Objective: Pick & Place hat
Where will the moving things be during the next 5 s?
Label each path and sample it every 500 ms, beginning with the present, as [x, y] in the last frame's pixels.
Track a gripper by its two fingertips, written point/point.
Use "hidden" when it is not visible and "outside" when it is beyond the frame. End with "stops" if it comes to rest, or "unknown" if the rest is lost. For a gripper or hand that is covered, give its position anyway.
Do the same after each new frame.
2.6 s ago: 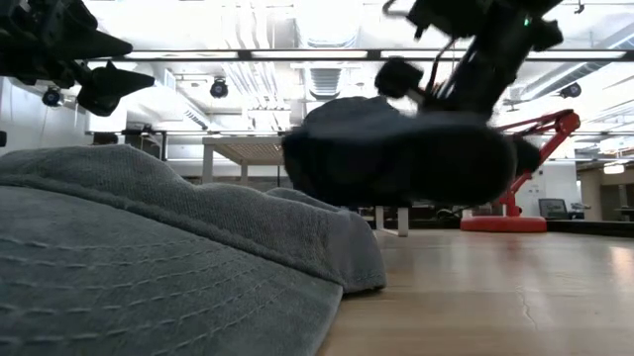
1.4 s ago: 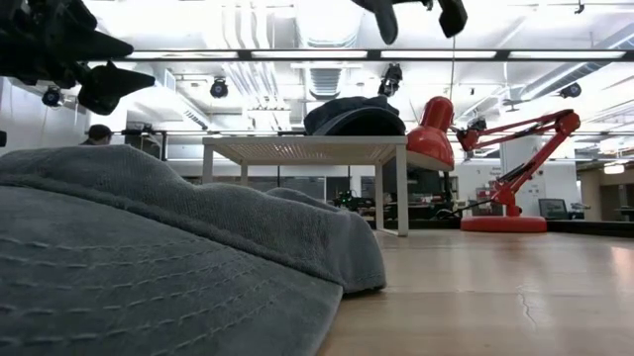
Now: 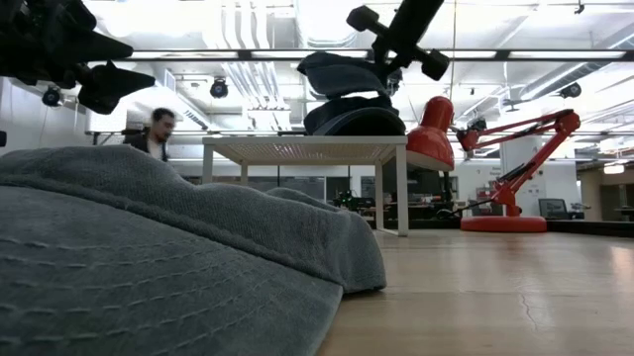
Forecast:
navy blue cap: [345, 74] [349, 81] [354, 87] [357, 93] [357, 99] [357, 103] stops
robot's right gripper: [376, 81]/[377, 81] [383, 84]/[384, 84] [391, 91]/[391, 91] [389, 90]/[392, 92] [385, 88]/[396, 94] [378, 89]/[390, 97] [377, 89]/[389, 96] [376, 80]/[387, 85] [375, 74]/[383, 78] [388, 93]/[396, 95] [384, 90]/[392, 92]

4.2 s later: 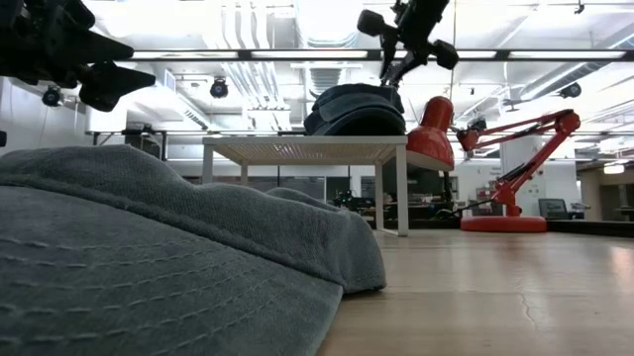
robot's left gripper: [153, 85]/[132, 61] [153, 85]/[132, 61] [153, 87]/[133, 59] [151, 91]/[135, 54] [151, 91]/[135, 54] [151, 91]/[135, 55] [151, 92]/[134, 57] [154, 78]/[137, 38] [170, 74]/[159, 34] [199, 85]/[202, 49] [187, 117]/[206, 90]
robot's right gripper: [381, 78]/[389, 81] [389, 100]/[398, 102] [375, 71]/[382, 75] [364, 37]/[372, 42] [356, 4]/[362, 12] outside outside/[382, 4] [388, 43]/[394, 54] [427, 79]/[429, 83] [469, 43]/[469, 47] [501, 27]/[499, 32]

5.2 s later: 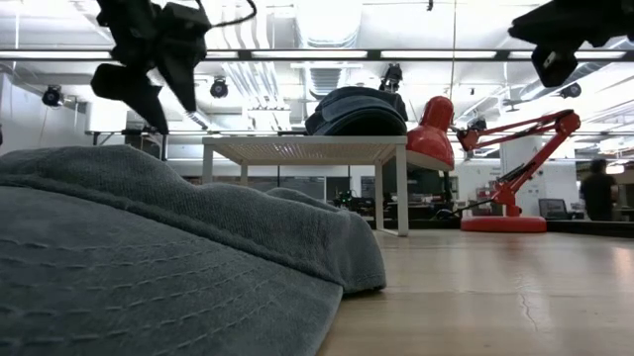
grey cap: hidden hidden hidden hidden hidden hidden hidden hidden [173, 174] [204, 102] [229, 43]
robot's left gripper: [168, 129]/[193, 109] [145, 139]/[179, 123] [128, 159]/[169, 152] [119, 180]/[163, 175] [110, 182]/[155, 180] [104, 215]/[153, 210] [111, 231]/[141, 226] [129, 226]/[129, 226] [168, 165]/[168, 165] [212, 90]/[212, 90] [232, 24]/[232, 24]
robot's right gripper: [511, 28]/[509, 32] [520, 58]/[517, 62] [514, 63]/[512, 66] [510, 66]/[508, 70] stops

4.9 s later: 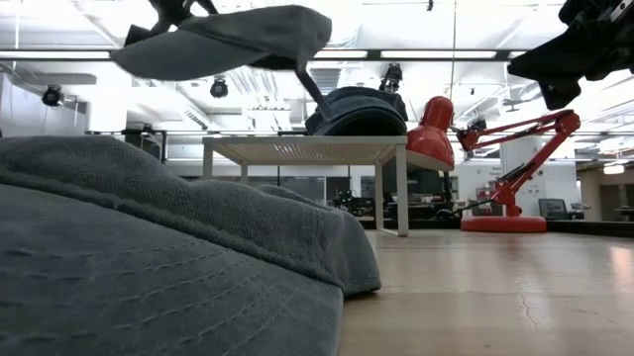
grey cap: [230, 44] [226, 37] [238, 41] [251, 62] [266, 93] [271, 105] [267, 107] [263, 108] [266, 112] [268, 116] [265, 119]
robot's left gripper: [235, 34]/[235, 34] [203, 5]/[203, 5] [213, 15]/[213, 15] [221, 41]/[221, 41] [239, 74]/[239, 74] [242, 87]/[242, 87] [237, 96]/[237, 96] [232, 94]/[232, 94] [236, 103]/[236, 103] [236, 107]/[240, 102] [230, 111]/[245, 98]

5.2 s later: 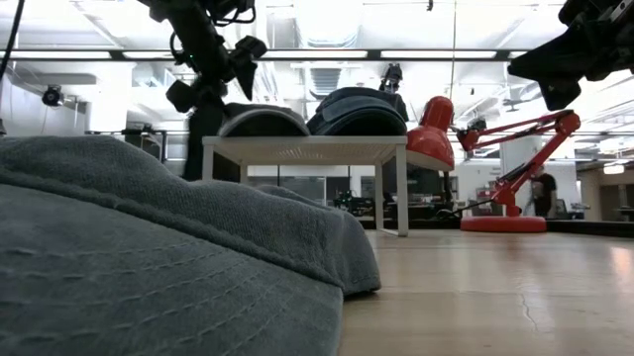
robot's left gripper: [232, 113]/[250, 97] [229, 100]/[248, 83] [227, 73]/[246, 54] [205, 80]/[231, 53] [96, 69]/[141, 44] outside/[15, 68] outside outside outside outside outside
robot's right gripper: [510, 67]/[508, 70] [511, 67]/[508, 70] [511, 67]/[508, 70] [510, 67]/[508, 70] [510, 67]/[508, 70] [510, 67]/[508, 70] [511, 72]/[509, 75] [508, 91]/[507, 93] stops

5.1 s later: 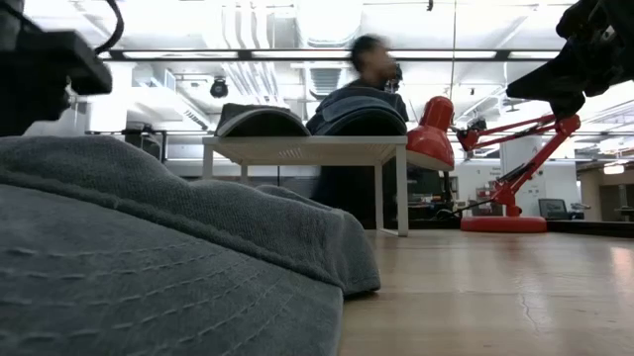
grey cap: hidden hidden hidden hidden hidden hidden [88, 83] [181, 20] [250, 10] [279, 2] [273, 22]
grey cap: [164, 248] [164, 248] [164, 248] [172, 248] [199, 247] [224, 249] [230, 250] stops
robot's left gripper: outside outside outside outside outside outside outside outside outside outside [248, 3]/[248, 3]

